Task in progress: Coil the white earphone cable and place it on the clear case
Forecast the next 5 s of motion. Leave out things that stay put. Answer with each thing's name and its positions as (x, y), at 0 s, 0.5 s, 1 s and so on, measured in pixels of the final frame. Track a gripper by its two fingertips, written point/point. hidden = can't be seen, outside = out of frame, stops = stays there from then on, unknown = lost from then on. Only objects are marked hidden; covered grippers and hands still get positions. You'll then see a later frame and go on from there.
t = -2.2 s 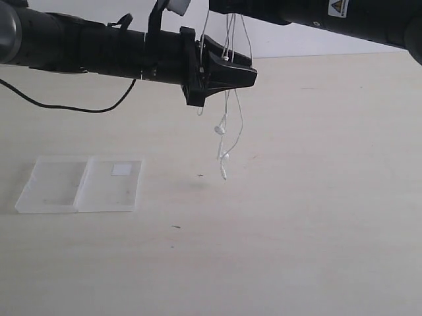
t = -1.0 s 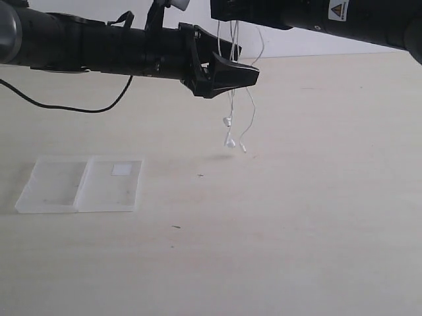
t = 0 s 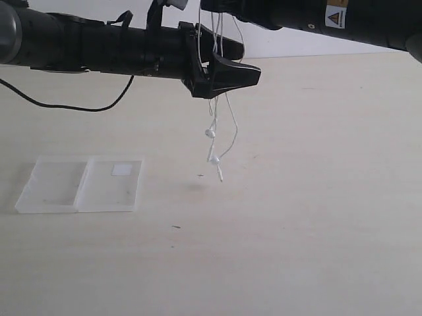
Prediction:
white earphone cable: (218, 87) (223, 80) (222, 84) (221, 89) (229, 93) (226, 92) (219, 95) (212, 102) (210, 92) (213, 86) (219, 91)
robot's left gripper: (246, 53)/(262, 77) (252, 53)/(264, 74) (255, 65)/(259, 72) (254, 71)/(258, 78) (239, 56)/(261, 87) (238, 51)/(263, 82) (241, 52)/(266, 84) (242, 61)/(262, 89) (249, 81)/(252, 87) (249, 83)/(252, 89) (242, 78)/(251, 93)
robot's right gripper: outside outside outside outside outside outside outside (194, 4)/(194, 4) (203, 9)/(204, 8) (216, 11)/(217, 11) (220, 7)/(220, 7)

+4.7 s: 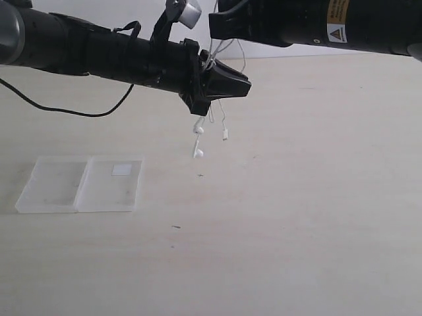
white earphone cable: (214, 84) (222, 96) (229, 95) (232, 86) (234, 79) (230, 83) (228, 93) (227, 103) (229, 108) (230, 107) (231, 101)
robot's left gripper: (249, 84)/(252, 90) (234, 71)/(256, 101) (240, 70)/(261, 103) (240, 65)/(261, 99) (240, 61)/(263, 94) (257, 60)/(271, 97) (263, 60)/(272, 99) (262, 66)/(269, 107) (261, 88)/(263, 113) (262, 89)/(266, 110) (263, 97)/(264, 103)
robot's right gripper: (220, 8)/(221, 8) (220, 7)/(221, 7) (223, 7)/(224, 7) (217, 7)/(218, 7) outside outside (208, 11)/(208, 11) (217, 9)/(218, 8) (217, 9)/(218, 8) (217, 8)/(218, 8) (222, 7)/(223, 7)

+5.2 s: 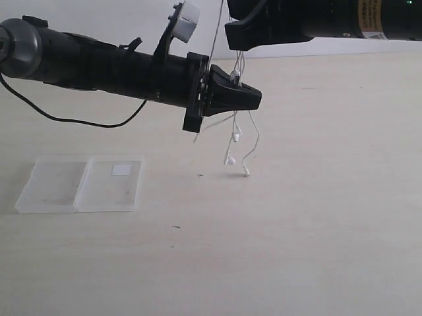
white earphone cable: (231, 97) (232, 92) (228, 89) (217, 78) (205, 67) (194, 60) (178, 57) (151, 64) (100, 59) (74, 88) (57, 110)
robot's left gripper: (264, 101)/(264, 102) (263, 101)/(264, 102) (249, 95)/(249, 96) (242, 83)/(242, 84) (239, 61)/(239, 61) (234, 46)/(234, 46) (215, 26)/(215, 26) (177, 36)/(177, 36) (121, 29)/(121, 29) (88, 61)/(88, 60) (80, 85)/(81, 85)
robot's right gripper: (226, 6)/(227, 6) outside outside (278, 10)/(283, 8) (269, 44)/(274, 43) (255, 56)/(260, 55) (214, 65)/(241, 54) (241, 89)/(269, 77) (246, 80)/(274, 69) (238, 81)/(266, 70) (235, 81)/(263, 71)

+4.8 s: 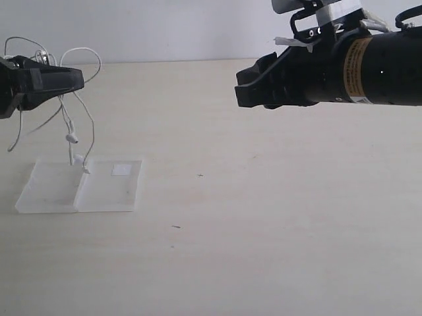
white earphone cable: (59, 104) (54, 117) (63, 133) (70, 154) (72, 164) (72, 167) (75, 178) (80, 181) (84, 179) (88, 184) (91, 182)
robot's left gripper: (84, 78)/(84, 78) (77, 86)/(78, 86) (86, 108)/(86, 108) (93, 132)/(94, 132) (93, 142)/(93, 142) (92, 146)/(93, 146) (93, 160)/(94, 160) (101, 174)/(101, 173) (100, 162)/(101, 162) (111, 176)/(111, 176) (109, 166)/(110, 166)

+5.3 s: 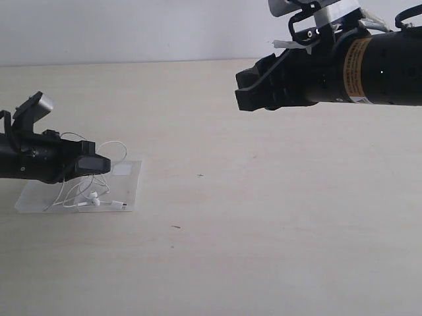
white earphone cable: (90, 182) (94, 182) (104, 181) (105, 181) (104, 180) (101, 180) (100, 181) (101, 182) hidden hidden hidden
robot's left gripper: (109, 167)/(109, 167) (104, 172)/(117, 168) (102, 172)/(119, 167) (102, 160)/(119, 155) (84, 172)/(115, 167) (66, 169)/(98, 160) (69, 175)/(101, 157) (79, 187)/(108, 167) (76, 181)/(105, 157) stops
robot's right gripper: (235, 82)/(262, 70) (235, 82)/(262, 70) (235, 82)/(262, 70) (235, 82)/(262, 70) (235, 82)/(262, 70) (235, 82)/(262, 70) (234, 82)/(262, 70) (220, 97)/(246, 83) (107, 210)/(135, 170) (49, 213)/(82, 180) (12, 225)/(46, 193)

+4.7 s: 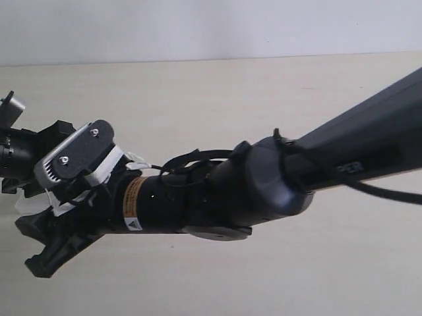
robot's left gripper: (77, 181)/(105, 156) (79, 181)/(107, 157) (79, 181)/(107, 157) (86, 181)/(112, 157) (88, 183)/(114, 159) (89, 180)/(114, 156) (95, 180)/(118, 155) (98, 181)/(118, 158) (77, 156)/(95, 129) (72, 163)/(89, 138) (54, 139)/(61, 110)
robot's right gripper: (28, 224)/(61, 191) (21, 227)/(54, 197) (41, 214)/(74, 188) (44, 200)/(66, 185) (62, 174)/(63, 173) (83, 168)/(84, 168) (103, 169)/(104, 169) (113, 164)/(114, 164) (110, 165)/(115, 163) (110, 170)/(116, 168) (109, 179)/(127, 171)

